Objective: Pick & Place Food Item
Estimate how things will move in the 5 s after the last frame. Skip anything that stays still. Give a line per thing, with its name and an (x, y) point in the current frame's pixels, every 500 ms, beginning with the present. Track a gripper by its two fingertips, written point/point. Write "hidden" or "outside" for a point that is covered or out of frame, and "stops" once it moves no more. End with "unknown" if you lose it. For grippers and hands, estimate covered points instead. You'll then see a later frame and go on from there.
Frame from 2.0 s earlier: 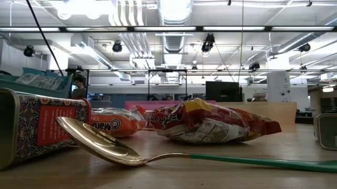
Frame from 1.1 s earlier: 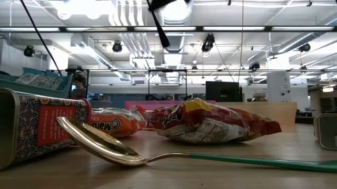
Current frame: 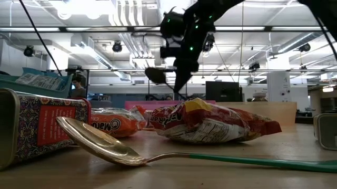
robot's right gripper: (174, 93)/(174, 93) (174, 110)/(174, 110) (174, 118)/(174, 118) (177, 119)/(177, 119) (177, 118)/(178, 117) (175, 90)/(176, 89) (201, 61)/(203, 63) (285, 51)/(283, 57) outside/(322, 62) outside/(311, 44) outside/(307, 89)

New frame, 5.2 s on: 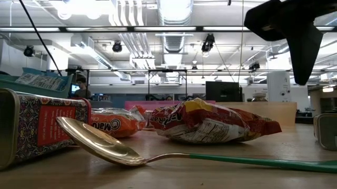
robot's right gripper: outside/(303, 84) outside/(319, 78) (269, 59)/(298, 76) (258, 54)/(296, 71) (257, 51)/(284, 70) (257, 38)/(291, 50) (297, 55)/outside (298, 80)/outside (302, 113)/outside (307, 127)/outside (299, 125)/outside

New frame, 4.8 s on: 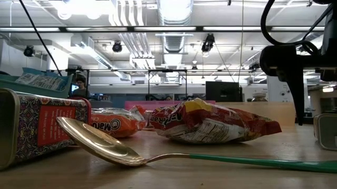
small rectangular metal tin: (331, 132) (329, 132) (329, 132) (334, 132) (326, 115) (269, 83) (246, 67) (238, 71) (235, 91) (231, 105) (229, 111)
robot's right gripper: (303, 126)/outside (298, 124)/outside (309, 127)/outside (324, 129)/outside (306, 113)/outside (248, 67)/(268, 82) (232, 47)/(245, 53) (229, 67)/(244, 68) (224, 85)/(238, 85) (224, 98)/(239, 98) (223, 104)/(238, 104)

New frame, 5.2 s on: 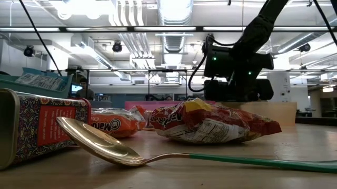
robot's right gripper: (223, 105)/(238, 104) (223, 105)/(238, 104) (220, 106)/(240, 105) (218, 107)/(242, 106) (216, 100)/(239, 99) (211, 79)/(233, 79) (261, 73)/(278, 86) (329, 99)/outside (258, 91)/(273, 102) (267, 131)/(243, 103) (254, 142)/(236, 109)

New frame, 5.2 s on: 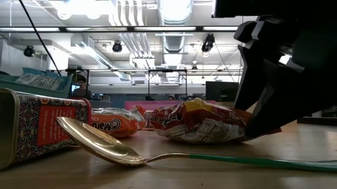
red and yellow ramen packet: (212, 121) (215, 121) (216, 120) (191, 70) (164, 33) (146, 23) (145, 21) (145, 19) (146, 18) (144, 19) (141, 23)
robot's left gripper: outside outside outside (102, 0)/outside outside outside outside outside outside stops
robot's right gripper: (248, 131)/(238, 110) (248, 128)/(246, 123) (246, 122)/(245, 122) (232, 44)/(232, 44) outside outside outside outside outside outside outside

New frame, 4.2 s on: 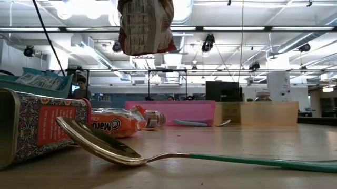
red and yellow ramen packet: (146, 17) (143, 21) (140, 24) (117, 6) (34, 1) (12, 55) (5, 72) (1, 79) hidden hidden hidden
robot's right gripper: outside outside outside outside (201, 2)/(207, 0) (216, 38)/(220, 29) (223, 52)/(228, 41) (221, 51)/(227, 41) stops

